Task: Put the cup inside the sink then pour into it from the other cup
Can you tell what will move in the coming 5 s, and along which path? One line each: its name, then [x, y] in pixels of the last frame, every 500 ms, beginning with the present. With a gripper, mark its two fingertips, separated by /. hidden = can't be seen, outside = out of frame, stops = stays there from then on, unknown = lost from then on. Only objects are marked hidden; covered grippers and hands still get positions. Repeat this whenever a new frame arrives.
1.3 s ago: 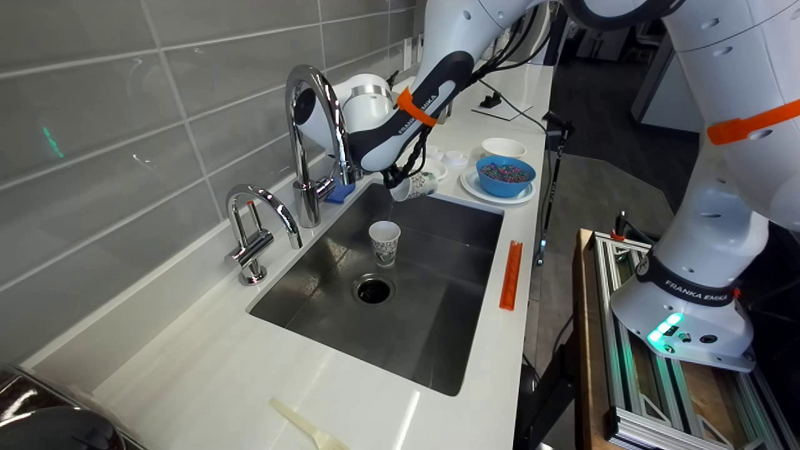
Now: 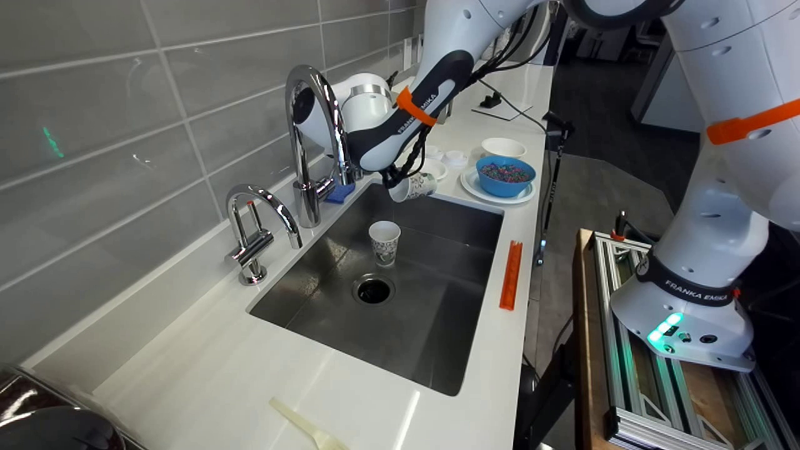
patterned paper cup: [411, 186] [410, 187] [408, 188] [406, 188] [406, 185] [408, 179] [410, 172] [414, 163] [418, 156] [424, 153] [428, 153]
gripper: [399, 174]/[400, 175] [400, 175]/[401, 176] [395, 175]/[395, 176] [395, 177]/[396, 178] [398, 173]/[398, 173] [402, 168]/[402, 169] [406, 160]/[406, 161] [409, 150]/[409, 150] [418, 141]/[418, 141] [426, 139]/[425, 140] [431, 139]/[431, 140]

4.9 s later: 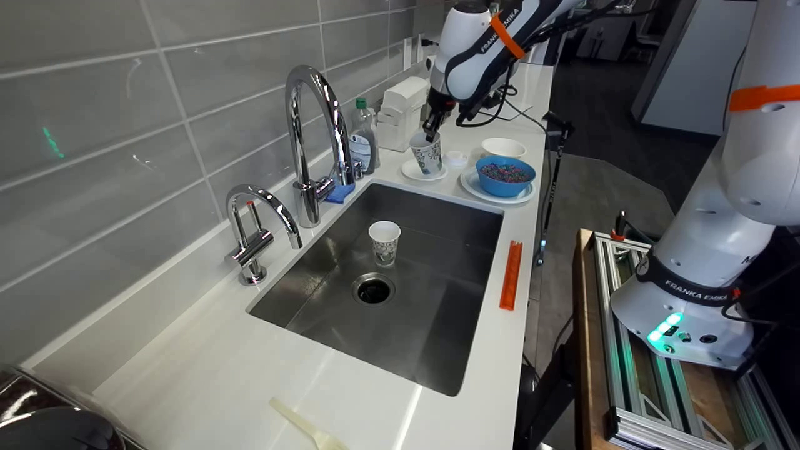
gripper: [430, 139]/[429, 140] [432, 139]/[432, 139] [432, 141]/[431, 141] [432, 142]/[432, 142] [433, 143]/[433, 143] [435, 144]/[434, 144] [439, 144]/[433, 147] [444, 137]/[426, 144] [446, 128]/[426, 136] stops

